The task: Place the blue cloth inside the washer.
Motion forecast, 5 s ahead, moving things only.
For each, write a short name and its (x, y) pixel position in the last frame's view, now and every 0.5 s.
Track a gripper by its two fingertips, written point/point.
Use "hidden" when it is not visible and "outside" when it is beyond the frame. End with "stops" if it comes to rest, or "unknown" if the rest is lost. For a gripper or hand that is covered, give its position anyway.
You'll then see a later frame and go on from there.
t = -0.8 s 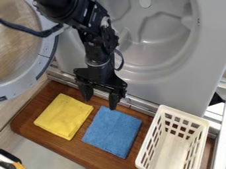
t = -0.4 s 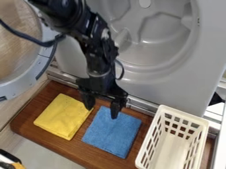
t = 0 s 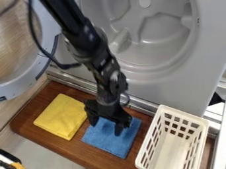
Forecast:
blue cloth: (112, 132) (113, 131) (117, 126) (120, 125) (121, 117) (128, 103) (135, 79) (139, 61) (139, 54) (139, 53) (140, 51)
black robot gripper: (93, 126)/(117, 136) (100, 130)/(123, 136) (108, 121)/(126, 127) (116, 119)/(126, 123) (117, 109)/(125, 112) (125, 94)/(133, 97) (133, 69)/(141, 72) (136, 52)/(144, 54) (135, 46)/(144, 49) (130, 47)/(143, 50) (122, 45)/(142, 48)

